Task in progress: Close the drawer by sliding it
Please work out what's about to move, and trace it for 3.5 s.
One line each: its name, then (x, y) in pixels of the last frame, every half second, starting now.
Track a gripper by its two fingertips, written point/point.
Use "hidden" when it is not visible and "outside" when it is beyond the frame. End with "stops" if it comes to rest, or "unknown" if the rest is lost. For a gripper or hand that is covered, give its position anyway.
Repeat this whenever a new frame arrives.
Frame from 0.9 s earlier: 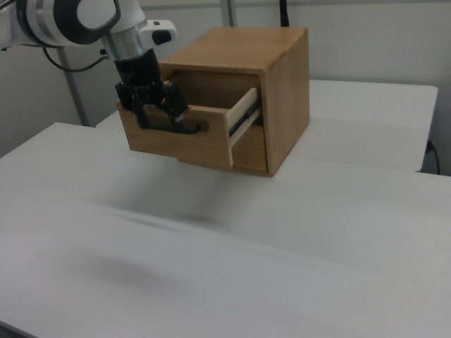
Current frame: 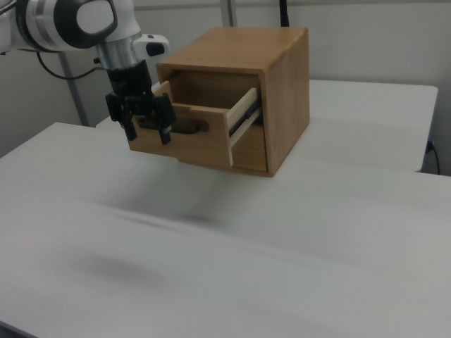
wooden drawer with black handle: (192, 120) (193, 119) (200, 111) (212, 101) (214, 97) stops
gripper: (167, 142)/(136, 139) (164, 139)/(163, 139) (171, 126)/(171, 126) (195, 107)/(195, 107) (203, 103)/(203, 103) (199, 102)/(199, 101) (167, 125)/(167, 125) (143, 138)/(142, 137)

